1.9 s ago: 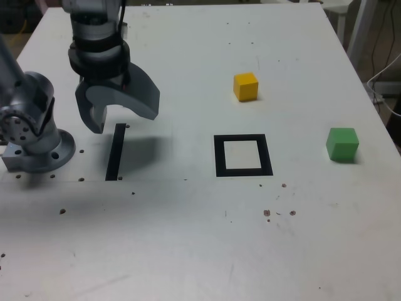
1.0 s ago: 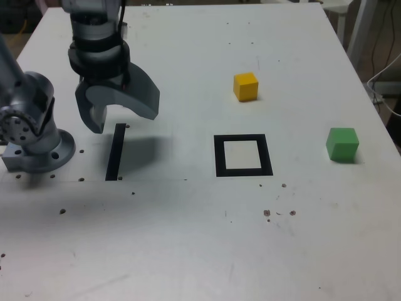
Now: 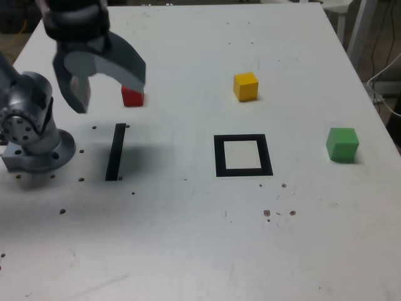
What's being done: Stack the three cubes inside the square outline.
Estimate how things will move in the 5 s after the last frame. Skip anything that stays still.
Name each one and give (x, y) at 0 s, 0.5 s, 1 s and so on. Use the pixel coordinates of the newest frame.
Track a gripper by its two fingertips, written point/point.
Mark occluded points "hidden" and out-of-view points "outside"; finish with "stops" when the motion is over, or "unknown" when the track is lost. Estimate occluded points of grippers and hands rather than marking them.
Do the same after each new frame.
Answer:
red cube: (133, 92) (133, 92) (133, 92) (133, 92) (133, 92) (133, 92) (133, 92) (129, 93) (139, 92) (156, 93) (185, 97)
gripper: (147, 104)/(88, 104) (144, 78)/(85, 80) (144, 61)/(89, 62) (144, 65)/(94, 66) (146, 84)/(103, 82) (145, 92)/(107, 89) (146, 99)/(116, 95) (133, 97)/(117, 95) (135, 96)/(127, 95) (157, 99)/(149, 98) (185, 96)/(177, 95)

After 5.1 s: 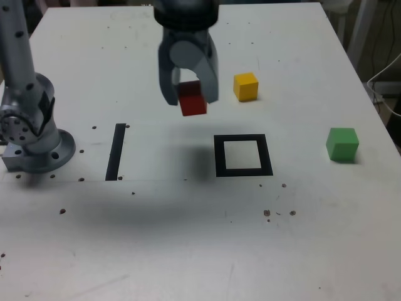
red cube: (192, 98) (228, 121) (231, 131) (235, 138) (238, 145) (240, 149) stops
gripper: (191, 99)/(183, 98) (228, 120)/(220, 119) (231, 131)/(224, 131) (239, 142)/(229, 141) (254, 148)/(228, 144) (283, 151)/(230, 145) (275, 127)/(219, 123) (271, 82)/(216, 82) (263, 67)/(214, 66) (265, 78)/(220, 75) (260, 89)/(224, 85)

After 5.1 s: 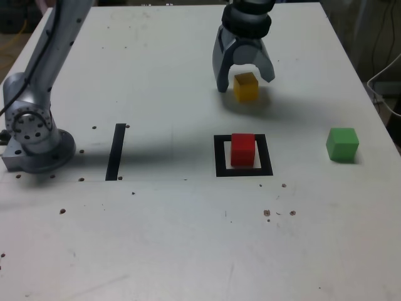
yellow cube: (246, 87) (242, 88) (238, 89) (235, 92) (234, 98) (237, 116) (242, 128) (242, 128) (243, 130) stops
gripper: (256, 90)/(225, 87) (247, 94)/(228, 92) (238, 93)/(230, 92) (243, 85)/(234, 84) (232, 111)/(223, 109) (235, 126)/(224, 125) (244, 140)/(233, 139) (245, 137)/(232, 135) (249, 140)/(232, 138) (285, 144)/(229, 136) (288, 131)/(230, 124)

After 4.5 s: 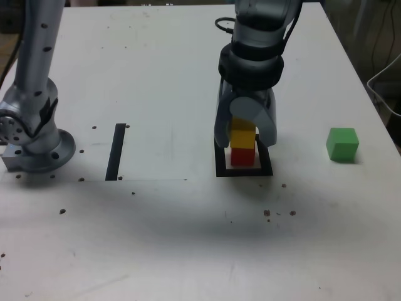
green cube: (342, 144) (342, 144) (342, 144) (342, 144) (342, 144) (342, 144) (342, 144) (341, 144) (330, 137) (294, 111) (258, 85)
gripper: (285, 144)/(229, 136) (288, 131)/(230, 124) (331, 87)/(265, 86) (369, 97)/(302, 94) (387, 118)/(324, 115) (376, 132)/(322, 129) (361, 143)/(326, 141) (346, 146)/(330, 145) (337, 145)/(330, 145) (320, 109)/(313, 109) (263, 77)/(256, 76)

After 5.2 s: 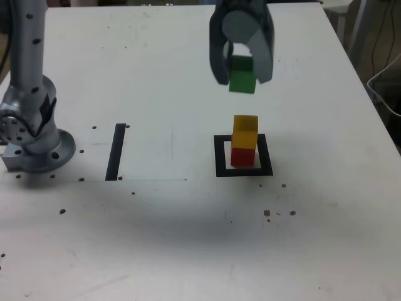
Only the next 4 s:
green cube: (243, 75) (242, 93) (247, 105) (246, 108) (246, 115) stops
gripper: (244, 78)/(237, 78) (243, 97)/(236, 96) (248, 108)/(241, 107) (254, 114)/(240, 112) (294, 118)/(233, 111) (292, 113)/(231, 107) (263, 89)/(200, 86) (205, 109)/(146, 100) (164, 137)/(108, 123)

